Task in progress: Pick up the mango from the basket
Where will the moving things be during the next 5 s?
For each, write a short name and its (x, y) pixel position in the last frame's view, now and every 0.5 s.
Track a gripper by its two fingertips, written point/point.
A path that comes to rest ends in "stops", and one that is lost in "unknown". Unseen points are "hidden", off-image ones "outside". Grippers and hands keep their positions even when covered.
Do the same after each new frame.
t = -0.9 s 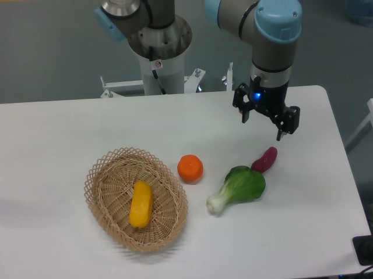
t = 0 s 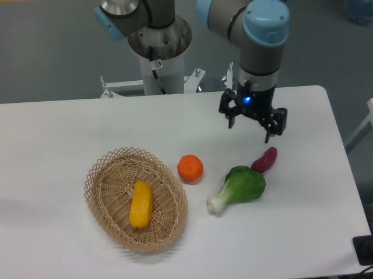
yellow mango: (141, 204) (141, 204) (141, 204) (141, 204) (141, 204) (141, 204) (140, 204) (141, 204) (172, 194) (224, 168) (268, 143)
gripper: (267, 139)/(234, 126) (227, 163)/(192, 156) (177, 191)/(143, 187) (158, 206)/(126, 199) (157, 215)/(126, 209) (155, 216)/(124, 210) (149, 215)/(126, 211) (148, 216)/(128, 212) (176, 206)/(154, 202) (232, 174)/(209, 167) (280, 148)/(257, 138)

